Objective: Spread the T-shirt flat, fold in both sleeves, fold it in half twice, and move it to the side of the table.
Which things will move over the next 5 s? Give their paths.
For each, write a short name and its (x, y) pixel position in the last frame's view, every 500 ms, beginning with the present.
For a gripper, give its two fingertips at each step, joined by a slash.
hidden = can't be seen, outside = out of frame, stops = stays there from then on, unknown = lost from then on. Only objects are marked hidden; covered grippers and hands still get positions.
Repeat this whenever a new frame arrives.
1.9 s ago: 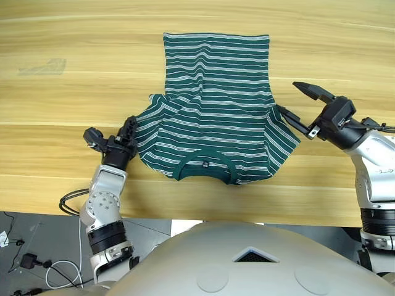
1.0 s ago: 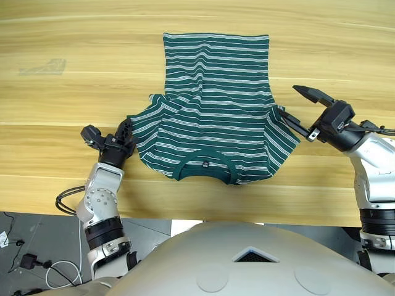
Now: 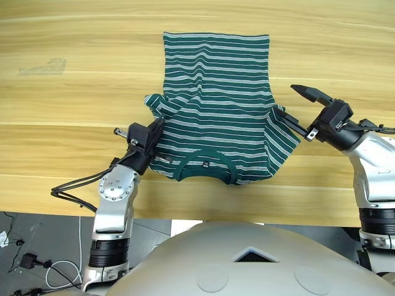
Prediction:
left gripper: (160, 119)/(163, 119) (159, 117)/(165, 122) (158, 115)/(167, 124) (145, 110)/(157, 121) (95, 96)/(111, 100) (100, 99)/(116, 101) (108, 100)/(122, 103) (154, 123)/(166, 131) (165, 126)/(178, 139) (153, 121)/(165, 138) (117, 127)/(120, 140)
right gripper: (291, 86)/(275, 109) (298, 95)/(283, 114) (305, 104)/(292, 118) (309, 118)/(297, 126) (300, 143)/(292, 143) (295, 138)/(290, 138) (296, 125)/(293, 125) (266, 131)/(263, 132) (251, 135)/(246, 143) (256, 134)/(249, 150) (300, 118)/(296, 133)

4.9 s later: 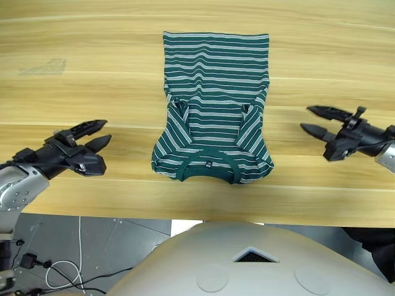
green striped T-shirt: (215, 109) (215, 109) (215, 109) (215, 108) (206, 113) (194, 119) (188, 88) (189, 83) (190, 79) (194, 79) (200, 78)
left gripper: (107, 121)/(111, 135) (157, 152)/(154, 162) (161, 149)/(159, 153) (162, 149)/(160, 153) (140, 150)/(139, 154) (113, 150)/(112, 155) (117, 70)/(117, 74) (127, 55)/(133, 60) (79, 15)/(112, 17) (77, 0)/(119, 0) (83, 0)/(128, 0)
right gripper: (307, 108)/(301, 125) (273, 156)/(276, 166) (267, 161)/(269, 165) (266, 158)/(269, 161) (270, 137)/(273, 142) (274, 113)/(277, 118) (262, 53)/(263, 57) (258, 36)/(253, 49) (263, 24)/(255, 37) (255, 58)/(250, 68) (244, 63)/(241, 73)

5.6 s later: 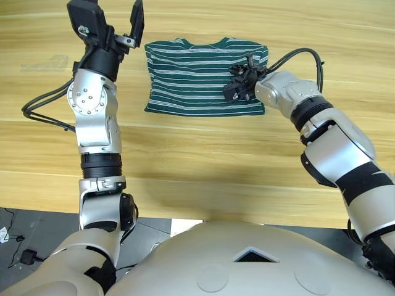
green striped T-shirt: (207, 78) (226, 97) (220, 150) (220, 150) (220, 150) (220, 150) (220, 150) (219, 150) (217, 148) (207, 153) (206, 156)
left gripper: (91, 0)/(139, 0) (94, 0)/(143, 0) (116, 0)/(165, 0) (118, 71)/(152, 98) (188, 193)/(183, 209) (195, 188)/(189, 204) (200, 189)/(193, 204) (194, 197)/(192, 201) (188, 196)/(186, 200) (154, 183)/(152, 187) (155, 174)/(153, 178)
right gripper: (231, 69)/(230, 79) (254, 97)/(253, 109) (206, 164)/(209, 177) (268, 95)/(264, 109) (289, 159)/(291, 166) (277, 176)/(279, 182) (269, 181)/(272, 185) (266, 183)/(268, 186) (262, 179)/(264, 183) (270, 170)/(272, 176) (262, 157)/(265, 163)

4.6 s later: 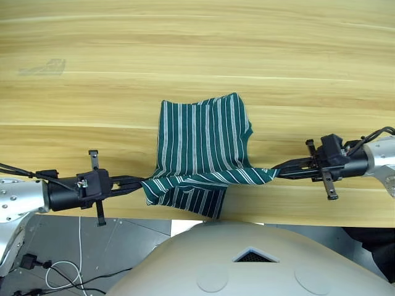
green striped T-shirt: (204, 154) (206, 157) (202, 134) (201, 132) (200, 130) (200, 129) (200, 129) (200, 128) (208, 122) (212, 119) (211, 119)
left gripper: (146, 179)/(144, 184) (157, 172)/(155, 177) (149, 115)/(148, 120) (141, 97)/(148, 101) (133, 80)/(148, 83) (72, 46)/(85, 39) (65, 49)/(80, 39) (70, 56)/(86, 47) (73, 61)/(88, 52) (121, 86)/(140, 90) (159, 111)/(177, 129)
right gripper: (272, 168)/(275, 175) (260, 155)/(263, 160) (250, 90)/(251, 96) (246, 97)/(239, 110) (241, 103)/(226, 123) (200, 148)/(196, 165) (177, 157)/(175, 175) (170, 159)/(171, 169) (190, 151)/(190, 156) (214, 131)/(213, 134) (228, 106)/(226, 110)

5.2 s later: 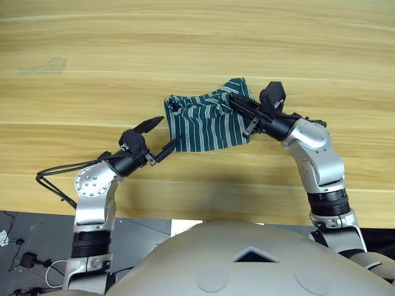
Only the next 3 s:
green striped T-shirt: (211, 118) (214, 116) (223, 100) (224, 97) (224, 97) (292, 76) (341, 78)
left gripper: (164, 117)/(180, 139) (186, 113)/(199, 136) (179, 83)/(196, 106) (171, 74)/(191, 95) (70, 29)/(105, 30) (56, 22)/(94, 19) (73, 27)/(110, 26)
right gripper: (232, 96)/(230, 100) (236, 78)/(233, 82) (253, 46)/(245, 52) (298, 32)/(286, 41) (231, 68)/(227, 75) (306, 63)/(303, 70) (381, 61)/(363, 68)

